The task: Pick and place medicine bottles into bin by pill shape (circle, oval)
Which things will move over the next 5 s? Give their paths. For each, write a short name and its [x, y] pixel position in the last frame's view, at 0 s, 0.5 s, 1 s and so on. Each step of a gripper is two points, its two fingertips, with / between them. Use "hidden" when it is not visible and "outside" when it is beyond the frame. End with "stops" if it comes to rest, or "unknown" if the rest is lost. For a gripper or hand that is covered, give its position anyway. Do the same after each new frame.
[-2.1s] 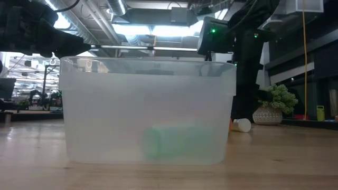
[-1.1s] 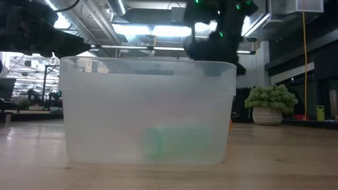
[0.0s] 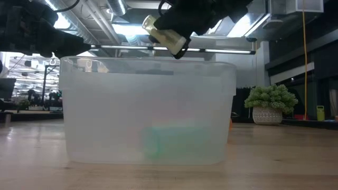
robot's right gripper: [157, 28]/[153, 40] [159, 28]/[153, 44] [158, 30]/[152, 46] [183, 45]/[179, 56] [204, 68]/[210, 67] [204, 91]/[212, 92] [197, 93]/[206, 97] [199, 110]/[208, 113] [195, 113]/[204, 116] [194, 116]/[202, 118] [195, 118]/[203, 120]

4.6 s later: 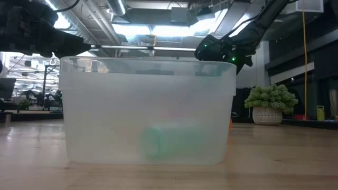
robot's right gripper: [192, 116]/[200, 119] [197, 119]/[205, 121] [203, 123]/[210, 123] [203, 123]/[210, 123] [206, 116]/[211, 116] [198, 77]/[201, 80] [183, 48]/[179, 58] [180, 54]/[176, 70] [175, 59]/[173, 75] [193, 64]/[197, 69] [210, 75]/[218, 76]

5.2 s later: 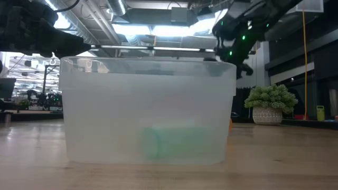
large orange pill bottle with white cap: hidden hidden hidden [234, 119] [236, 119] [238, 119] [244, 119] [251, 120] [255, 120] stops
robot's right gripper: [213, 86]/[221, 87] [212, 103]/[220, 103] [218, 115]/[226, 114] [225, 119]/[233, 117] [227, 102]/[233, 100] [250, 93]/[255, 90] [234, 107]/[242, 105] [235, 121]/[245, 121] [240, 126]/[251, 126] [231, 120]/[241, 122] [201, 89]/[210, 90]

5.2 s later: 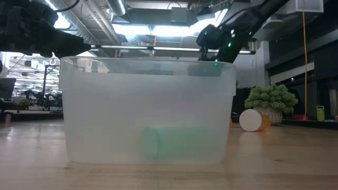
large orange pill bottle with white cap: [255, 120] [255, 120] [255, 120] [257, 120] [262, 120] stops
orange pill bottle: hidden hidden hidden [232, 120] [239, 120] [238, 120] [237, 120] [237, 120] [237, 120] [236, 119] [229, 111]
robot's right gripper: [198, 97]/[206, 98] [187, 108]/[194, 109] [196, 118]/[202, 118] [216, 121]/[221, 119] [220, 98]/[225, 96] [250, 96]/[250, 95] [243, 90]/[244, 92] [234, 89]/[242, 93] [234, 108]/[244, 111] [232, 126]/[242, 126] [226, 123]/[236, 125]

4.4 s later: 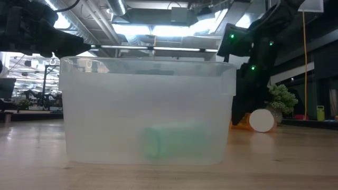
orange pill bottle: [237, 120] [231, 113] [215, 98] [185, 73] [172, 66] [171, 68] [171, 68] [171, 65] [166, 61] [164, 61] [163, 58]
robot's left gripper: [91, 47]/[84, 42] [91, 47]/[84, 42] [91, 47]/[84, 42] [91, 47]/[84, 42] [91, 47]/[84, 41] [88, 13]/[81, 5] outside [104, 26]/[103, 17] [138, 37]/[141, 31] [148, 56]/[152, 52] [148, 57]/[153, 53]
robot's right gripper: [233, 124]/[244, 125] [230, 125]/[240, 126] [199, 93]/[206, 96] [169, 58]/[175, 63] [164, 72]/[169, 77] [163, 71]/[168, 76] [163, 71]/[168, 76] [162, 69]/[167, 74] [160, 64]/[165, 69] [159, 60]/[164, 65] [159, 61]/[163, 67]

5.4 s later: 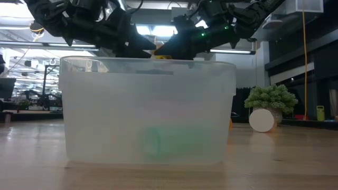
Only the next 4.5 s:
orange pill bottle: [161, 54] [160, 47] [159, 44] [158, 44] [156, 47] [155, 52] hidden hidden hidden hidden
robot's left gripper: [151, 54]/[155, 47] [153, 46]/[157, 36] [154, 44]/[157, 34] [155, 41]/[157, 33] [155, 40]/[157, 33] [151, 51]/[155, 46] [163, 72]/[168, 69] [162, 90]/[167, 88] stops
robot's right gripper: [155, 54]/[159, 60] [153, 42]/[154, 50] [153, 40]/[154, 48] [152, 40]/[154, 49] [160, 66]/[163, 73] [203, 81]/[211, 83] [232, 71]/[241, 72] stops

